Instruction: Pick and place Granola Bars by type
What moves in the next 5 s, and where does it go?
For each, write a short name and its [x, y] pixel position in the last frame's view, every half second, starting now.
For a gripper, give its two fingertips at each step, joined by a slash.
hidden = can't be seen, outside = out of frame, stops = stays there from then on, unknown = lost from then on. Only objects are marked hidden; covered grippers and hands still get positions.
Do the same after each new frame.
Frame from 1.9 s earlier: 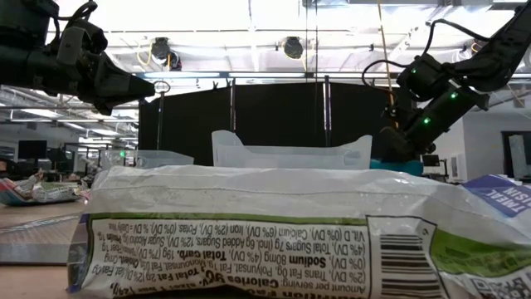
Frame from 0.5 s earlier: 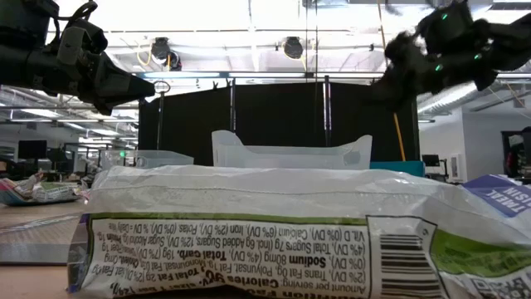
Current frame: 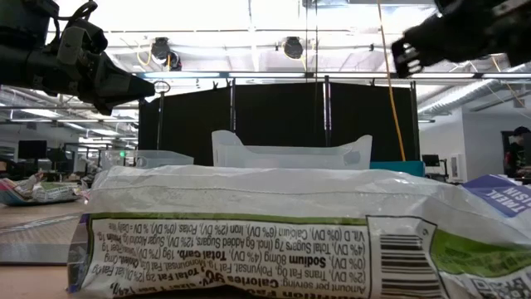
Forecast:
robot's right gripper: [412, 39]/[412, 39] outside outside outside outside outside [513, 199]/[513, 199] [449, 179]/[449, 179] [436, 141]/[425, 138] outside/[494, 187] outside/[498, 214]

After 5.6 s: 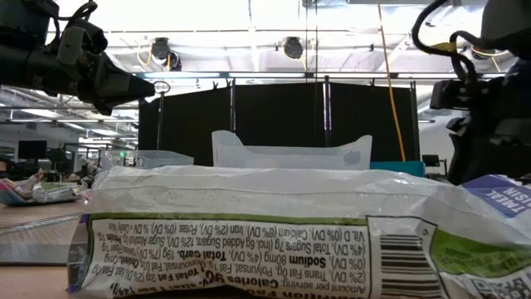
orange granola bar: hidden hidden hidden [420, 179] [396, 134] [377, 107] [360, 88] [355, 74] [371, 90] [385, 121] [389, 146]
robot's right gripper: [464, 208]/[455, 199] [454, 216]/[450, 211] [446, 211]/[446, 211] [431, 190]/[431, 190] [408, 141]/[408, 141] [386, 112]/[386, 112] [373, 100]/[373, 100] [366, 88]/[366, 88] [381, 88]/[381, 88] [399, 124]/[399, 124] [406, 153]/[406, 153]

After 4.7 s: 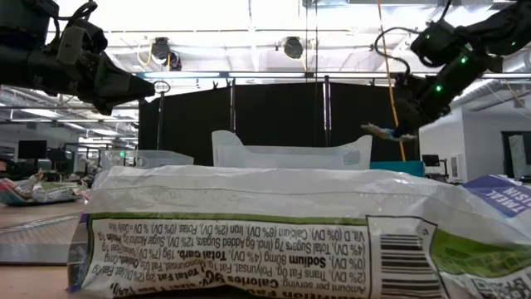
orange granola bar: [387, 133] [390, 155] [389, 156] [388, 158] [387, 161] hidden hidden hidden hidden hidden hidden
robot's right gripper: [402, 139]/[402, 139] [405, 159]/[405, 159] [404, 165]/[404, 165] [401, 159]/[401, 159] [400, 160]/[402, 159] [380, 135]/[382, 137] [395, 100]/[396, 101] [404, 107]/[404, 107] [404, 103]/[404, 103] [414, 95]/[414, 95] [446, 78]/[446, 78]

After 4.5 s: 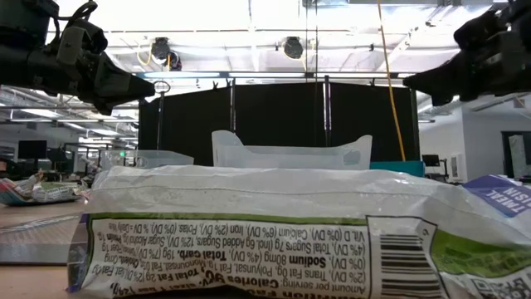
robot's left gripper: [156, 91]/[155, 87] [156, 91]/[155, 87] [156, 91]/[155, 87] [156, 91]/[155, 87] [157, 84]/[156, 80] [157, 85]/[156, 81] [155, 97]/[155, 91] [191, 48]/[184, 40] [257, 122]/[241, 123] [266, 155]/[252, 161] [266, 176]/[257, 185]
robot's right gripper: [414, 95]/[414, 95] [446, 78]/[446, 78] [465, 87]/[465, 87] [485, 77]/[485, 77] stops

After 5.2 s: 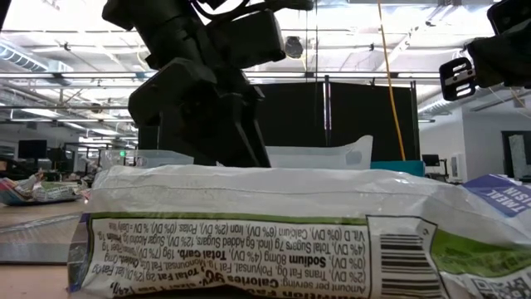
blue and white granola bar: hidden hidden hidden hidden hidden hidden [267, 29] [219, 26] [173, 15] [184, 27] [232, 58]
translucent white plastic bin: [293, 165] [309, 143] [335, 164] stops
robot's left gripper: [264, 181]/[254, 190] [247, 193]/[235, 202] [251, 190]/[240, 200] [247, 191]/[243, 196] [225, 171]/[223, 172] [260, 38]/[259, 38] [241, 41]/[241, 41] [189, 42]/[189, 41] [140, 10]/[138, 7] [178, 49]/[177, 47] [199, 67]/[199, 66]

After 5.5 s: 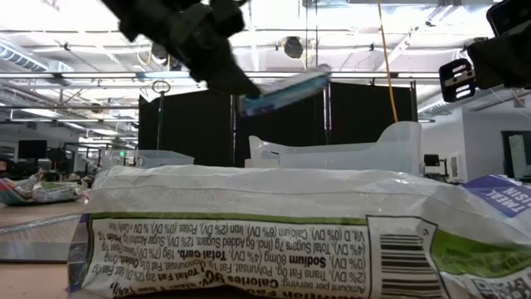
blue and white granola bar: [285, 91] [336, 131] hidden hidden hidden hidden hidden hidden hidden hidden hidden
robot's left gripper: [262, 96]/[261, 96] [307, 139]/[307, 138] [316, 143]/[316, 142] [317, 106]/[317, 103] [270, 59]/[267, 52] [242, 86]/[238, 80] [200, 167]/[194, 163] [204, 163]/[194, 158] [208, 183]/[187, 174] [204, 207]/[183, 202] [204, 206]/[183, 201]

